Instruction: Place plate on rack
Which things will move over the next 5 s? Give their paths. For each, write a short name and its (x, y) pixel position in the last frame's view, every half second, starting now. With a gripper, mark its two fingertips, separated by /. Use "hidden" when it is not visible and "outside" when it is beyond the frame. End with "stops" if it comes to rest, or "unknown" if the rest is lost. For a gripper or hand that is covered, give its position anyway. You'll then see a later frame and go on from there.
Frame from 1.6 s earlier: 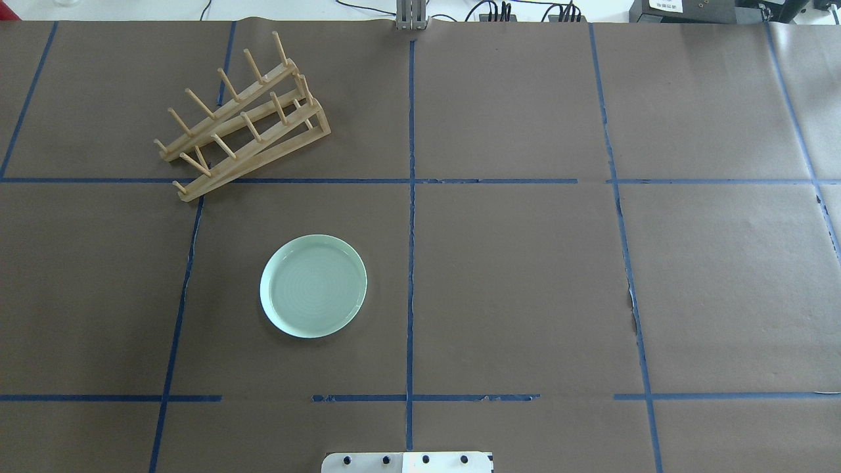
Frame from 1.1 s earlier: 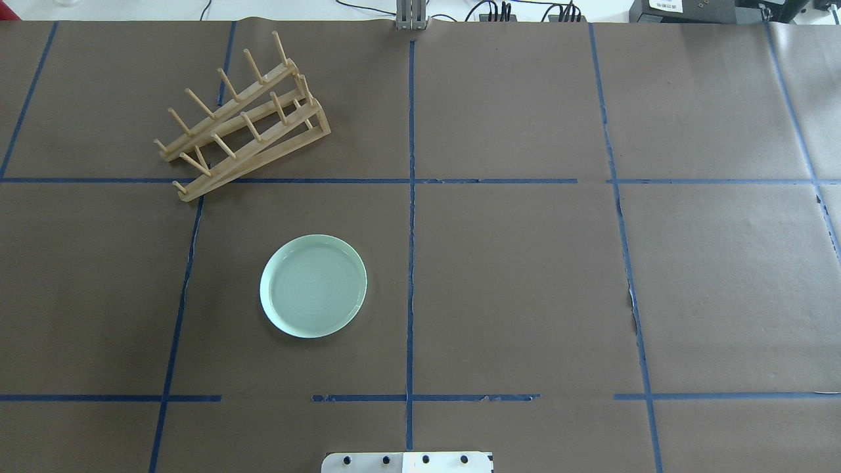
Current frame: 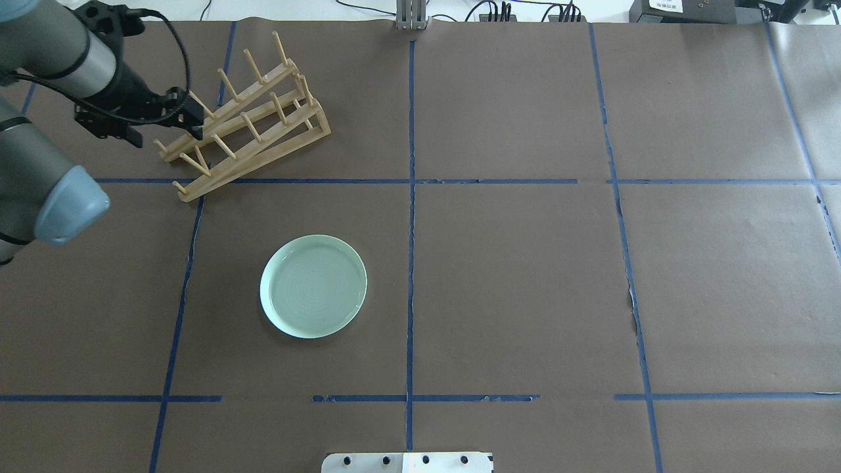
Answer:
pale green plate: (313, 286) (313, 286) (313, 286) (313, 286) (313, 286) (311, 282) (310, 276) (328, 239) (322, 150) (258, 36) (231, 2)
robot's left gripper: (146, 144)/(201, 137) (264, 190)/(318, 176) (325, 241)/(372, 228) (336, 263)/(382, 251) (348, 265)/(372, 258) (347, 266)/(361, 263) (355, 265)/(356, 264) (374, 230)/(375, 230) (382, 109)/(384, 108) outside outside

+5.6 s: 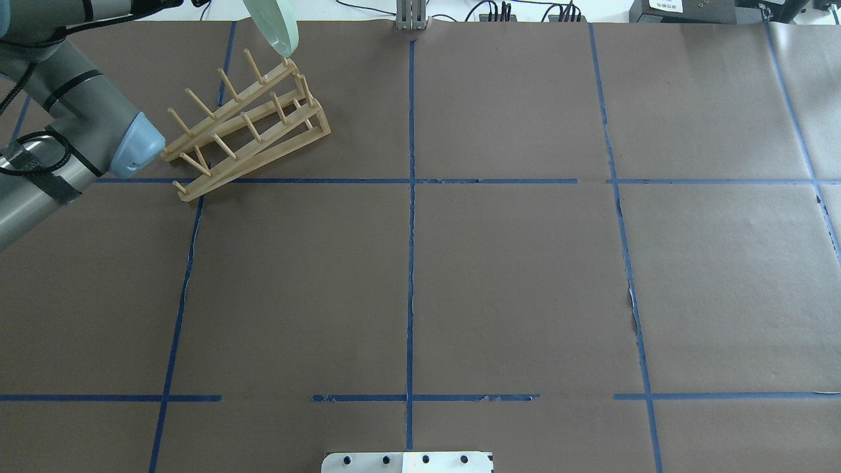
pale green plate: (267, 5) (262, 22) (267, 50) (264, 63) stops
robot's left gripper: outside outside (272, 22)/(272, 21) (271, 41)/(272, 41) (268, 46)/(271, 43) (245, 56)/(269, 29) (194, 74)/(234, 54) (85, 81)/(142, 85) outside outside outside

